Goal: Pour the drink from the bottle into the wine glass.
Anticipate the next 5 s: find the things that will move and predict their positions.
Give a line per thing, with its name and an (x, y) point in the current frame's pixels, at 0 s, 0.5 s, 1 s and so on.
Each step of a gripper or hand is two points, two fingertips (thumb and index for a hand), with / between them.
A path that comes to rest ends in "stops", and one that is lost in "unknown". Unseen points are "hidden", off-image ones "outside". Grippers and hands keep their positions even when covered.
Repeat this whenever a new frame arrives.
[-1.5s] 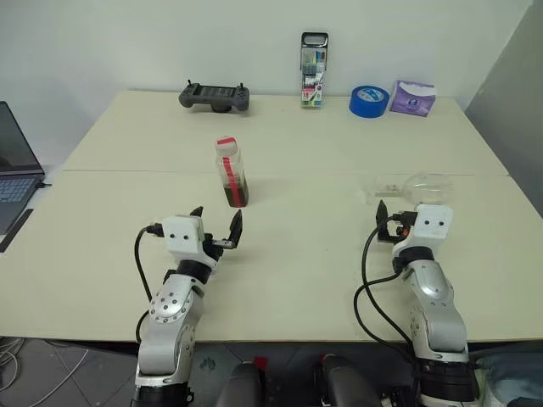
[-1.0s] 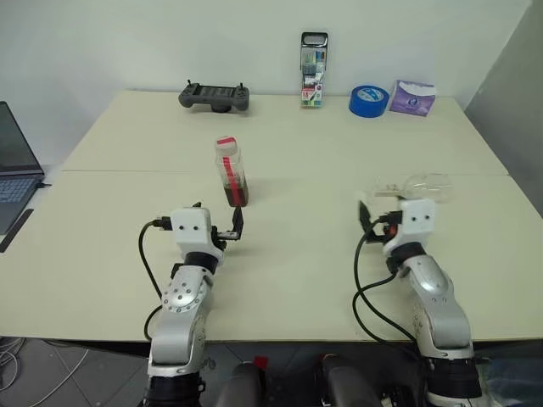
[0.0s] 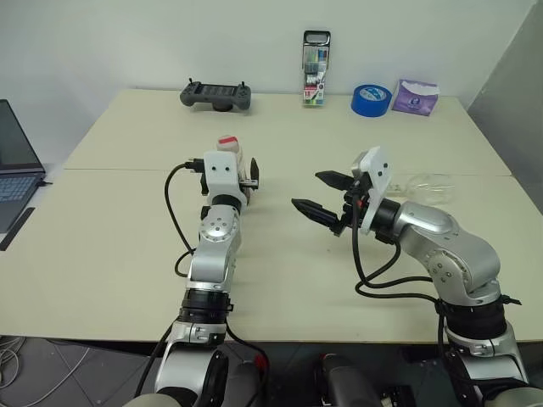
clear plastic bottle with red stripe: (232, 174) (247, 176) (261, 179) (289, 203) (311, 215) (318, 216) (318, 218) (305, 215) stops
white bottle cap with red stripe: (227, 145) (241, 147) (256, 148) (288, 172) (314, 184) (325, 187) (326, 187) (310, 182) stops
left gripper: (216, 158)/(254, 158) (231, 157)/(266, 159) (247, 156)/(278, 160) (281, 175)/(308, 187) (302, 188)/(330, 208) (308, 189)/(337, 211) (311, 189)/(341, 211) (297, 187)/(325, 204) stops
right gripper: (291, 200)/(315, 174) (294, 183)/(321, 159) (298, 166)/(327, 144) (288, 161)/(319, 141) (285, 186)/(312, 166) (303, 196)/(323, 176) (311, 201)/(324, 176) (294, 185)/(322, 159) (299, 178)/(322, 159) (303, 171)/(322, 160) (296, 182)/(317, 169)

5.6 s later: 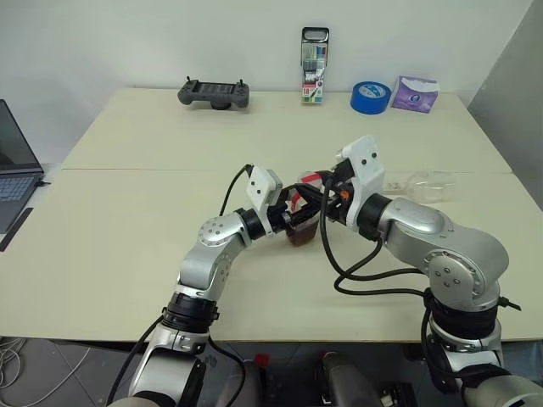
clear plastic bottle with red stripe: (305, 212) (306, 214) (308, 215) (310, 213) (311, 213) (321, 220) (311, 215) (313, 216) (314, 216) (313, 215) (318, 216)
white bottle cap with red stripe: (311, 181) (313, 184) (315, 186) (318, 183) (319, 184) (331, 191) (320, 186) (322, 186) (322, 187) (321, 184) (326, 186)
left gripper: (296, 185)/(323, 203) (299, 187)/(326, 205) (301, 188)/(329, 207) (302, 187)/(330, 207) (304, 187)/(333, 206) (316, 193)/(345, 213) (305, 188)/(333, 209) (305, 189)/(334, 209) (305, 190)/(334, 210) (305, 189)/(334, 208) (309, 191)/(338, 210)
right gripper: (294, 186)/(316, 172) (299, 192)/(317, 169) (303, 197)/(321, 167) (298, 186)/(328, 169) (301, 186)/(324, 174) (317, 203)/(325, 179) (307, 202)/(322, 169) (301, 186)/(333, 163) (300, 189)/(333, 169) (296, 182)/(329, 164) (300, 181)/(334, 163)

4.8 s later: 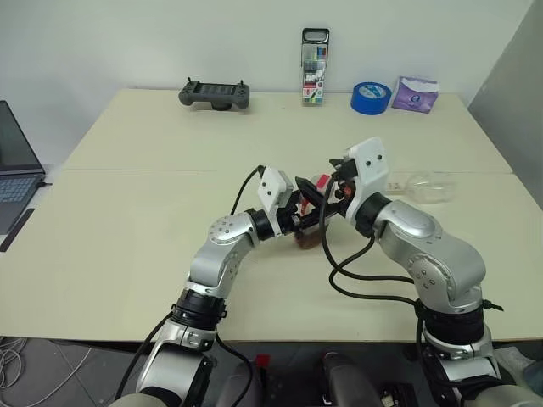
clear plastic bottle with red stripe: (314, 215) (323, 219) (325, 221) (319, 218) (313, 215) (314, 215) (315, 215) (314, 215) (314, 215) (318, 209) (322, 205)
white bottle cap with red stripe: (322, 184) (332, 189) (336, 192) (328, 189) (321, 186) (322, 186) (323, 186) (321, 187) (321, 186) (325, 179) (331, 174)
left gripper: (305, 189)/(334, 208) (314, 193)/(343, 213) (318, 195)/(346, 216) (312, 192)/(340, 212) (306, 188)/(333, 209) (306, 189)/(334, 209) (308, 189)/(336, 209) (307, 189)/(335, 209) (307, 189)/(334, 209) (311, 182)/(339, 204) (316, 178)/(344, 199)
right gripper: (295, 177)/(329, 160) (306, 186)/(340, 166) (314, 192)/(346, 171) (314, 193)/(348, 173) (315, 193)/(349, 175) (304, 182)/(340, 167) (305, 181)/(342, 167) (306, 189)/(341, 172) (307, 187)/(332, 177) (311, 182)/(333, 169) (317, 177)/(338, 163)

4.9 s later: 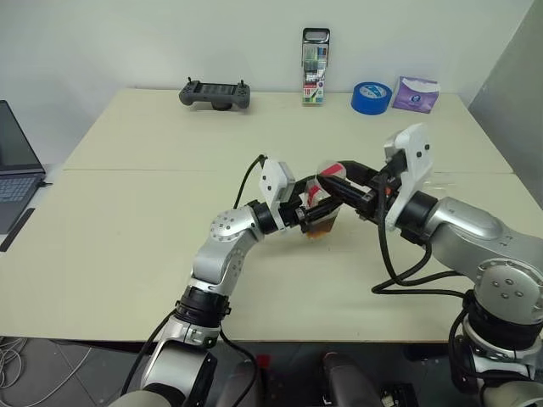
clear plastic bottle with red stripe: (322, 203) (322, 212) (319, 212) (321, 201) (319, 196) (310, 191) (218, 155) (194, 167) (191, 175) stops
white bottle cap with red stripe: (331, 173) (333, 178) (372, 184) (431, 223) (446, 240) (423, 236) hidden hidden hidden hidden (415, 236)
left gripper: (316, 176)/(344, 198) (316, 186)/(345, 206) (313, 186)/(344, 203) (314, 174)/(345, 190) (311, 169)/(342, 183) (301, 165)/(332, 177) (200, 130)/(230, 130) (173, 144)/(203, 141) (165, 165)/(205, 162) (173, 210)/(211, 211) (266, 203)/(295, 223)
right gripper: (316, 176)/(338, 162) (320, 185)/(338, 166) (358, 188)/(377, 173) (418, 224)/(442, 220) (430, 234)/(465, 235) (424, 219)/(466, 218) (308, 189)/(339, 172) (257, 191)/(284, 166) (257, 196)/(283, 170) (276, 190)/(303, 169) (371, 179)/(406, 194)

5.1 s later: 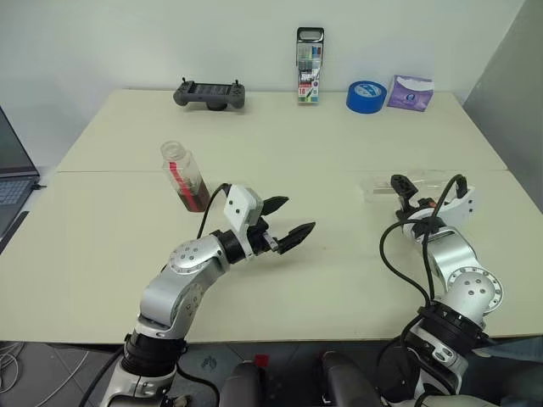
clear wine glass: (412, 187) (412, 187) (410, 187) (398, 176) (376, 139) (337, 158) (299, 177) stops
left gripper: (288, 198)/(316, 223) (282, 199)/(307, 223) (277, 198)/(305, 221) (271, 196)/(298, 218) (252, 195)/(281, 215) (227, 201)/(257, 219) (202, 207)/(232, 223) (185, 207)/(218, 217) (164, 208)/(199, 213) (164, 194)/(201, 198) (164, 168)/(204, 172)
right gripper: (394, 177)/(430, 200) (402, 179)/(427, 201) (392, 173)/(410, 194) (382, 174)/(393, 183) (352, 156)/(374, 155) (321, 173)/(339, 173) (289, 191)/(305, 192) (299, 201)/(319, 190) (312, 214)/(337, 187) (305, 139)/(331, 100) (292, 118)/(316, 81)
human hand: outside outside (44, 388)/(25, 379) (64, 358)/(38, 352) outside outside outside outside outside outside outside

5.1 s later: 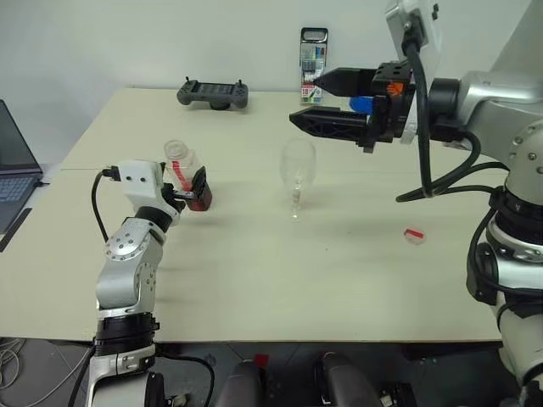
clear plastic bottle with red stripe: (191, 176) (191, 176) (191, 174) (228, 132) (264, 120) (267, 121) (267, 106) (263, 96) stops
left gripper: (164, 163)/(204, 166) (171, 159)/(212, 160) (173, 154)/(205, 152) (219, 113)/(248, 116) (279, 91)/(294, 117) (290, 101)/(290, 129) (296, 90)/(291, 118) (294, 82)/(287, 111) (292, 83)/(284, 111) (291, 84)/(283, 111) (294, 87)/(284, 114)
right gripper: (289, 117)/(313, 81) (283, 128)/(307, 95) (288, 144)/(313, 113) (354, 177)/(387, 148) (349, 193)/(386, 164) (343, 197)/(379, 166) (343, 196)/(379, 166) (343, 194)/(379, 165) (340, 193)/(376, 164) stops

